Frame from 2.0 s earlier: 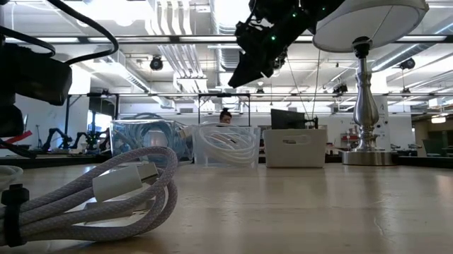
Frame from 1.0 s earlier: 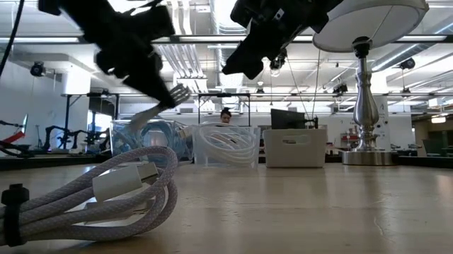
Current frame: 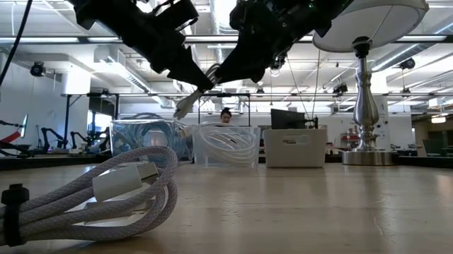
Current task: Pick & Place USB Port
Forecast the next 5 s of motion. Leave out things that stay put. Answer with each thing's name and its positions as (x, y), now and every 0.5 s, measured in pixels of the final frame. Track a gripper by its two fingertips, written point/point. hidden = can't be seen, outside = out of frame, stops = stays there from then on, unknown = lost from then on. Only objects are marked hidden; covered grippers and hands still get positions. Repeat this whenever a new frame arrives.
white coiled USB cable: (199, 91) (200, 91) (204, 99) (231, 109) (281, 101) (296, 110) hidden hidden hidden hidden hidden
robot's left gripper: (211, 86)/(212, 86) (212, 84)/(213, 84) (213, 84)/(214, 84) (210, 84)/(214, 85) (209, 86)/(213, 86) (208, 87)/(213, 87) (208, 87)/(213, 87) (208, 87)/(212, 87) (208, 89)/(213, 87) (206, 89)/(205, 80) (182, 66)/(177, 43)
robot's right gripper: (216, 75)/(217, 80) (213, 71)/(213, 72) (215, 75)/(215, 75) (240, 88)/(240, 89) (290, 79)/(290, 79) (303, 102)/(304, 102) (294, 130)/(295, 130) (286, 137)/(289, 136) (280, 124)/(284, 123) (263, 105)/(267, 104) (258, 97)/(262, 96)

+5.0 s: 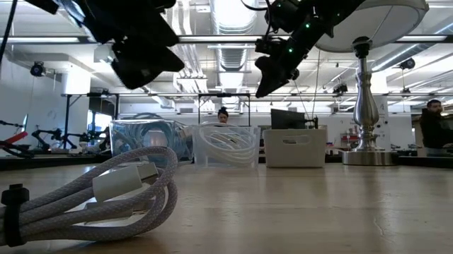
grey braided USB cable with black tie: (84, 200) (84, 200) (72, 205) (55, 205) (43, 218) (50, 217) (62, 212) (68, 194) (114, 177) (136, 161) (164, 139)
robot's left gripper: (182, 66)/(177, 43) (150, 133)/(136, 110) (40, 223)/outside (138, 149)/(99, 125) (149, 144)/(110, 113) (73, 168)/(12, 139) (63, 241)/outside (104, 239)/(92, 250) (146, 207)/(146, 207) (158, 158)/(158, 158) (189, 127)/(189, 127)
robot's right gripper: (258, 97)/(262, 96) (257, 95)/(260, 95) (257, 96)/(260, 95) (256, 95)/(259, 94) (255, 95)/(259, 94) (255, 95)/(259, 94) (255, 95)/(259, 94) (255, 95)/(258, 93) (255, 95)/(258, 93) (249, 90)/(249, 93) (264, 105)/(262, 110)

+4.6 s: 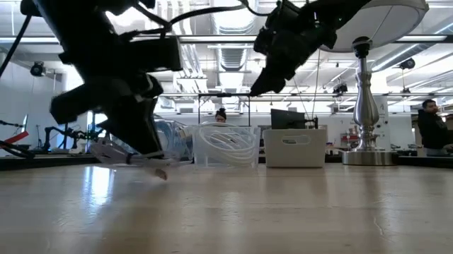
grey braided USB cable with black tie: (138, 157) (171, 135) (204, 112) (208, 107) (212, 102) (217, 97) (225, 97) (237, 101) (274, 99) (292, 123) (294, 139)
robot's left gripper: (160, 157)/(160, 157) (197, 122)/(197, 122) (219, 107)/(219, 107) (225, 98)/(225, 98) (229, 93)/(229, 93) (236, 86)/(236, 86) (238, 84)/(239, 86) (230, 90)/(234, 96) (227, 93)/(233, 98) stops
robot's right gripper: (252, 90)/(251, 94) (260, 104)/(260, 110) (248, 96)/(249, 104) (243, 97)/(245, 105) (239, 90)/(241, 99) (237, 88)/(239, 96) (238, 93)/(238, 94) (246, 102)/(246, 103) (289, 93)/(290, 93) (297, 122)/(298, 122) (292, 134)/(293, 134)

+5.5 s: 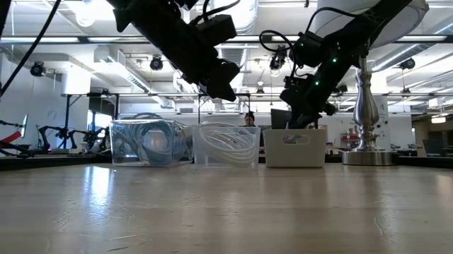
robot's left gripper: (227, 93)/(233, 98) (227, 93)/(233, 98) (225, 90)/(231, 95) (181, 38)/(188, 39) (139, 44)/(146, 43) (124, 56)/(131, 57) (122, 52)/(128, 50) (117, 40)/(117, 36) (101, 26)/(95, 21) (102, 32)/(93, 28) (100, 37)/(90, 32)
robot's right gripper: (289, 131)/(293, 132) (292, 124)/(297, 125) (289, 85)/(292, 87) (289, 58)/(289, 58) (310, 10)/(310, 11) (341, 5)/(341, 5) (343, 18)/(343, 18) (343, 23)/(343, 23) (344, 32)/(344, 32) (351, 39)/(351, 39) (352, 51)/(352, 51)

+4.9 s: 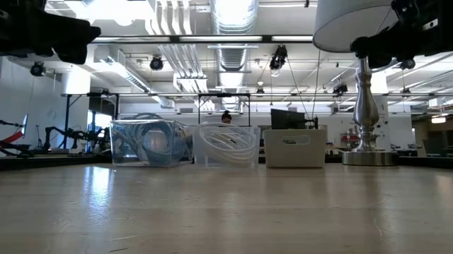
robot's left gripper: (100, 37)/(90, 32) (100, 47)/(89, 42) (99, 54)/(88, 48) stops
robot's right gripper: (352, 47)/(352, 47) (352, 58)/(352, 58) (352, 59)/(352, 59) (355, 53)/(355, 53) (355, 61)/(355, 61) stops

